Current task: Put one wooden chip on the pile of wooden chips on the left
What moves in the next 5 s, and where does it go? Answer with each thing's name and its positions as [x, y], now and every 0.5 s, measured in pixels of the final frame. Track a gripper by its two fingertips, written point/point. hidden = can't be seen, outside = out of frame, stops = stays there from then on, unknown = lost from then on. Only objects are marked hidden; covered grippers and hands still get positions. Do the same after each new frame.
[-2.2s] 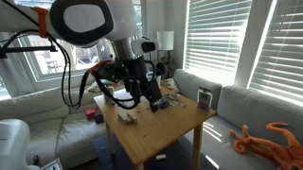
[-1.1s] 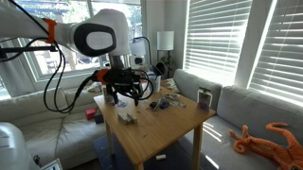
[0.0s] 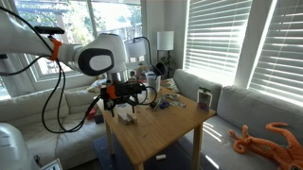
wooden block: [123, 119] [124, 119] [131, 119] [141, 119] [142, 120] [142, 120] [142, 120] [142, 120] [141, 122] stops
wooden block: [127, 119] [127, 119] [134, 118] [144, 118] stops
wooden block: [132, 118] [132, 118] [137, 117] [147, 115] [146, 113] stops
gripper: [133, 112]/[115, 116] [136, 114]/[120, 118] [143, 116]/[127, 120] [158, 117]/[141, 120] [140, 110]/[122, 113] [136, 107]/[121, 113] [141, 110]/[127, 116] [141, 114]/[131, 119] [140, 117]/[137, 118] [139, 111]/[129, 117] [141, 108]/[125, 118]

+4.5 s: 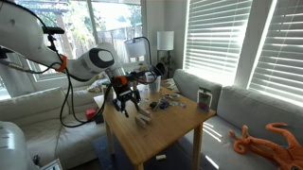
wooden block: [141, 122] [141, 122] [141, 122] [141, 122] [141, 122] [141, 122] [140, 122] [139, 122] [138, 116] [137, 98] [144, 84]
gripper: [139, 111]/[129, 116] [141, 109]/[125, 118] [140, 110]/[124, 120] [141, 113]/[129, 122] [142, 116]/[134, 123] [139, 116]/[135, 119] [140, 115]/[131, 121] [138, 118]/[132, 122] [136, 114]/[134, 116] [135, 93]/[132, 95] [143, 76]/[139, 79]

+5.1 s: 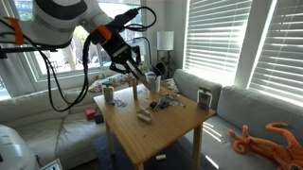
wooden block: [144, 83] [139, 78] [135, 74] [131, 71] [127, 68] [126, 71] [127, 74] [128, 73] [127, 73] [130, 73] [132, 72]
gripper: [143, 76]/[139, 78] [138, 74]/[135, 76] [139, 64]/[136, 64] [135, 62]/[132, 63] [126, 63]/[124, 63] [129, 66]/[126, 66] [129, 70]/[127, 70] [130, 68]/[128, 69] [127, 69]/[125, 69] [132, 69]/[131, 69] [132, 67]/[131, 68]

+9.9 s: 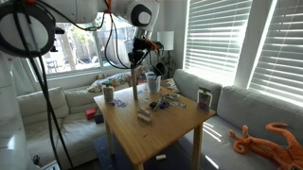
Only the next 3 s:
gripper: [134, 68]/[133, 68] [134, 68]/[132, 68] [134, 68]/[132, 68] [134, 67]/[132, 68] [135, 67]/[132, 68] [138, 65]/[130, 68] [138, 63]/[130, 66]

